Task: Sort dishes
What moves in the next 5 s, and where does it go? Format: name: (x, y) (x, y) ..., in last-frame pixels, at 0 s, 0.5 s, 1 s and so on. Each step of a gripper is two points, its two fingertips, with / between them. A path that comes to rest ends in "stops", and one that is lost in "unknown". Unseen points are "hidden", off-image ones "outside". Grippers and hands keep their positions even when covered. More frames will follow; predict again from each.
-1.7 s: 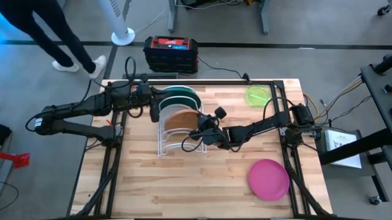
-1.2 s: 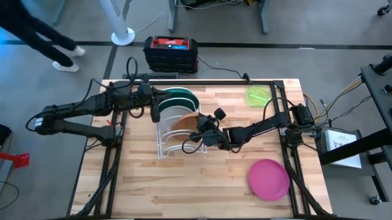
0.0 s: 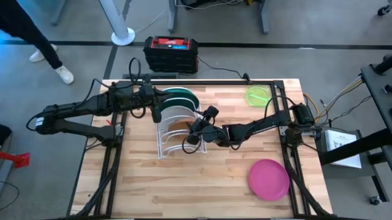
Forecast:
robot's left gripper: (173, 94)/(173, 94) (174, 95)/(174, 95) (173, 100)/(173, 100) (174, 107)/(174, 107) (174, 108)/(174, 108) (174, 108)/(174, 108) (174, 108)/(174, 108) (174, 109)/(174, 109) (181, 111)/(181, 111) stops
robot's right gripper: (187, 121)/(194, 111) (188, 118)/(196, 106) (201, 130)/(205, 118) (199, 129)/(202, 121) (198, 129)/(199, 123) (197, 125)/(197, 125) (197, 123)/(197, 123) (225, 131)/(225, 131) (249, 151)/(250, 149) (258, 162)/(258, 156) (260, 164)/(260, 158)

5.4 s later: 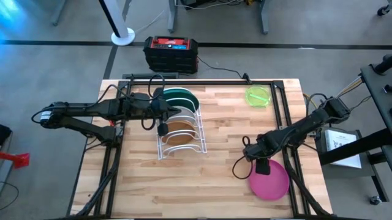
brown wooden plate: (178, 133) (178, 133) (178, 133) (178, 133) (178, 133) (178, 133) (178, 134) (179, 134) (179, 134) (185, 132) (190, 130)
dark green plate: (177, 103) (177, 103) (177, 103) (177, 103) (177, 103) (176, 103) (173, 105) (169, 109) (165, 112) stops
robot's left gripper: (181, 111)/(181, 111) (181, 110)/(181, 110) (180, 112)/(180, 112) (178, 115)/(178, 115) (165, 122)/(165, 122) (162, 124)/(162, 124) (162, 123)/(162, 123) (163, 123)/(163, 123) (163, 122)/(163, 122) (165, 119)/(165, 119) (165, 116)/(165, 116)
robot's right gripper: (260, 163)/(260, 157) (227, 133)/(228, 129) (210, 122)/(210, 118) (195, 121)/(195, 116) (190, 124)/(190, 120) (191, 125)/(191, 121) (190, 128)/(190, 124) (189, 125)/(189, 124) (188, 125)/(188, 123) (189, 120)/(189, 118) (197, 108)/(197, 107)

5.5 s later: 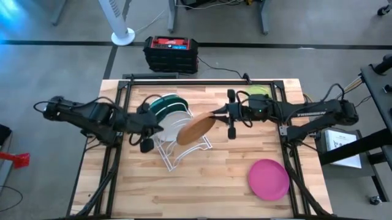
brown wooden plate: (196, 128) (193, 139) (191, 143) (191, 144) (192, 144) (192, 143) (193, 143) (193, 143) (193, 143) (192, 143) (193, 140)
white wire dish rack: (176, 132) (176, 132) (176, 132) (176, 132) (176, 132) (177, 132) (177, 131) (177, 131) (177, 131) (178, 130) (180, 124)
dark green plate: (165, 112) (165, 112) (165, 112) (165, 112) (165, 112) (166, 112) (166, 111) (166, 111) (166, 111) (167, 109) (171, 103)
robot's left gripper: (163, 130)/(163, 130) (163, 147)/(163, 147) (161, 146)/(161, 146) (157, 144)/(157, 144) (158, 145)/(158, 145) (158, 142)/(158, 142) (159, 140)/(159, 140) (160, 138)/(160, 138) (160, 135)/(160, 135) (161, 128)/(161, 128) (159, 118)/(159, 118)
robot's right gripper: (210, 116)/(210, 114) (204, 127)/(204, 126) (200, 133)/(200, 129) (203, 132)/(203, 125) (201, 118)/(201, 112) (190, 118)/(189, 114) (188, 119)/(187, 114) (188, 121)/(187, 117) (186, 120)/(186, 120) (190, 116)/(190, 116) (193, 110)/(193, 110)

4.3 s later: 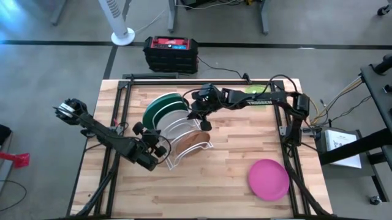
brown wooden plate: (192, 144) (192, 142) (194, 137) (196, 133) (198, 131) stops
white wire dish rack: (177, 131) (178, 127) (183, 120) (186, 115) (189, 112) (190, 111) (194, 111) stops
dark green plate: (166, 111) (168, 106) (175, 98) (180, 93) (183, 90) (186, 88) (191, 89) stops
light gray plate: (174, 125) (175, 122) (178, 116) (181, 110) (183, 108) (186, 105) (189, 106) stops
robot's left gripper: (161, 131)/(161, 131) (160, 122)/(160, 122) (160, 116)/(160, 116) (164, 116)/(164, 116) (164, 114)/(164, 114) (164, 113)/(164, 113) (165, 115)/(165, 115) stops
robot's right gripper: (188, 118)/(188, 118) (191, 113)/(191, 113) (196, 109)/(196, 109) (201, 105)/(201, 105) (203, 104)/(203, 104) (206, 103)/(206, 103) (207, 101)/(208, 100) (217, 106)/(218, 104) (218, 119)/(218, 119) (216, 121)/(216, 121) (213, 121)/(213, 121)

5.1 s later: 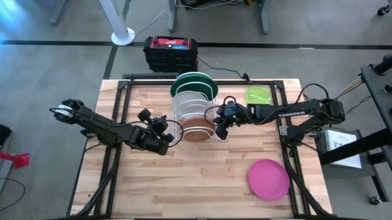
pink plate: (269, 180) (269, 180) (269, 180) (267, 180) (260, 179) (245, 166) (229, 134) (222, 105) (210, 96) (203, 102) (197, 108)
robot's left gripper: (166, 116)/(166, 116) (166, 116)/(166, 116) (166, 117)/(166, 117) (166, 117)/(166, 117) (166, 117)/(166, 117) (166, 117)/(166, 117) (167, 117)/(167, 117) (170, 112)/(170, 112) (166, 107)/(166, 107) stops
robot's right gripper: (213, 121)/(213, 121) (244, 139)/(244, 138) (258, 159)/(259, 154) (261, 162)/(262, 157) (259, 164)/(259, 164) (250, 152)/(250, 152) (244, 122)/(244, 122) (243, 94)/(243, 94) (227, 87)/(227, 87) (217, 94)/(217, 94) (212, 99)/(212, 99)

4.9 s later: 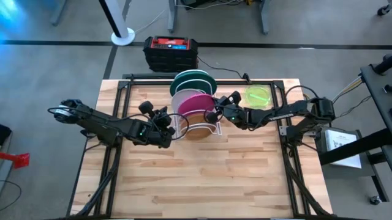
pink plate: (197, 107) (198, 111) (199, 114) (200, 116) (200, 117) (201, 117) (201, 117) (200, 117) stops
robot's right gripper: (213, 98)/(213, 98) (211, 101)/(211, 101) (209, 104)/(211, 102) (207, 106)/(211, 102) (206, 107)/(212, 99) (210, 108)/(217, 99) (220, 111)/(225, 106) (217, 111)/(217, 111) (215, 110)/(215, 110) (232, 102)/(232, 102) (246, 98)/(247, 97)

